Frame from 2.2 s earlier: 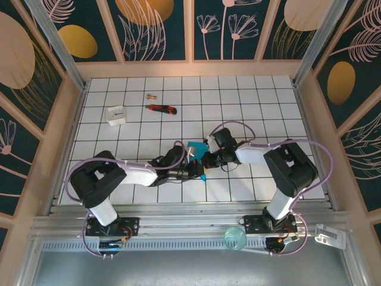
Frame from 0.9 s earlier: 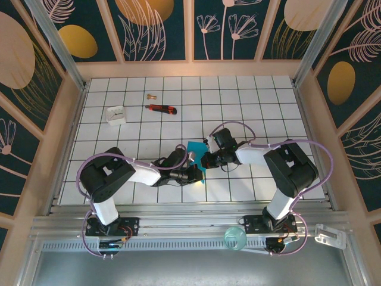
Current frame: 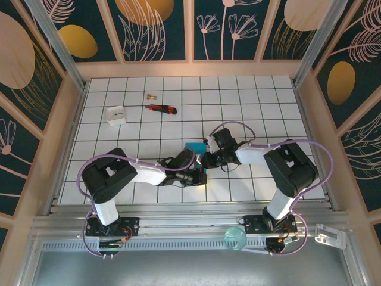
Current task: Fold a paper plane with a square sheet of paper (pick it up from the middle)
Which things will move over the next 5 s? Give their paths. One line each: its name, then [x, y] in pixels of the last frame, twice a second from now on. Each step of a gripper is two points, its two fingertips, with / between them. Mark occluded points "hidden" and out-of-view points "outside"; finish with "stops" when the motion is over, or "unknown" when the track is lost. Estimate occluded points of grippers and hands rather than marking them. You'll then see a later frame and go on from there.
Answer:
robot's left gripper: [207, 182]/[207, 181] [204, 179]/[205, 179] [204, 176]/[204, 175] [204, 177]/[204, 177] [204, 180]/[204, 180] [205, 186]/[205, 186] [194, 166]/[194, 166] [197, 161]/[198, 161] [195, 163]/[196, 163] [194, 165]/[194, 165] [193, 166]/[194, 166]

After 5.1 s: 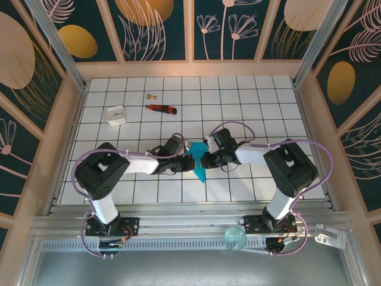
robot's right gripper: [202, 165]/[203, 165] [208, 166]/[211, 166] [197, 177]/[198, 176] [197, 180]/[197, 180] [197, 176]/[197, 176] [197, 177]/[197, 177] [200, 182]/[200, 182] stops

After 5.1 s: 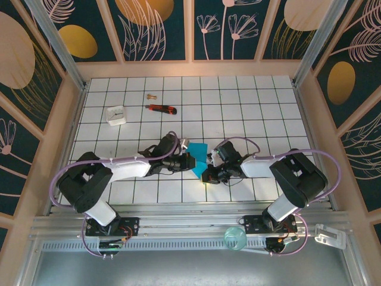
robot's left gripper: [195, 165]/[196, 165] [199, 176]/[199, 176] [200, 176]/[200, 176] [198, 175]/[199, 175] [195, 171]/[195, 171] [188, 163]/[188, 163] [178, 155]/[179, 155] [176, 159]/[182, 157] [182, 163]/[189, 160] [187, 164]/[195, 160] [187, 165]/[194, 161]
robot's right gripper: [203, 182]/[203, 182] [203, 182]/[203, 182] [203, 182]/[203, 182] [203, 182]/[203, 182] [203, 182]/[203, 182] [203, 182]/[203, 182] [203, 182]/[203, 182] [207, 171]/[207, 171] [207, 164]/[207, 164] stops

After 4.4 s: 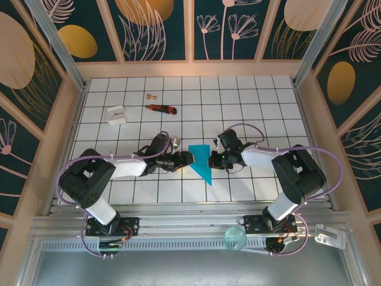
robot's left gripper: [186, 164]/[194, 161] [186, 165]/[194, 161] [189, 164]/[195, 161] [191, 162]/[196, 160] [192, 163]/[196, 162] [193, 162]/[194, 161] [190, 161]/[190, 161] [188, 163]/[189, 163] stops
robot's right gripper: [210, 165]/[210, 165] [210, 165]/[210, 165] [210, 165]/[210, 165] [210, 165]/[210, 165] [210, 165]/[210, 165] [210, 165]/[210, 165] [206, 157]/[212, 156] [194, 170]/[201, 166] [194, 173]/[201, 169] stops

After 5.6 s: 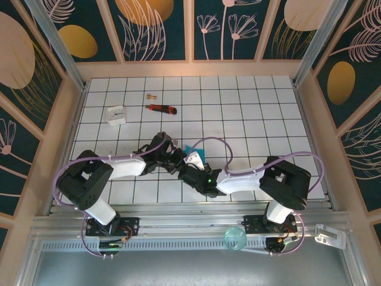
blue folded paper: [196, 163] [197, 167] [197, 170] [199, 170] stops
robot's left gripper: [190, 164]/[191, 163] [180, 160]/[184, 155] [182, 165]/[185, 162] [187, 167]/[188, 165] [192, 164]/[193, 163] [195, 164]/[195, 164] [195, 165]/[196, 165] [195, 165]/[195, 165] [195, 165]/[195, 165] [195, 165]/[195, 164] [190, 163]/[194, 161]
robot's right gripper: [197, 169]/[197, 169] [201, 170]/[201, 170] [201, 172]/[201, 172] [204, 173]/[204, 173] [207, 174]/[207, 174] [208, 173]/[208, 173] [208, 172]/[208, 172] [208, 174]/[208, 174] [207, 173]/[207, 173] stops

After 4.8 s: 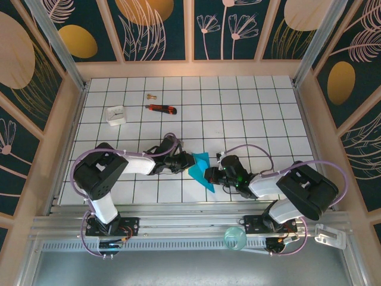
blue folded paper: [201, 170] [200, 170] [198, 170] [196, 170] stops
robot's left gripper: [192, 165]/[194, 163] [189, 159]/[193, 157] [188, 164]/[189, 164] [189, 169]/[189, 169] [189, 169]/[189, 169] [188, 169]/[189, 168] [185, 165]/[189, 163] [193, 162]/[193, 162] [197, 162]/[198, 161] stops
robot's right gripper: [205, 173]/[205, 173] [203, 172]/[203, 172] [202, 174]/[202, 174] [199, 173]/[199, 173] stops

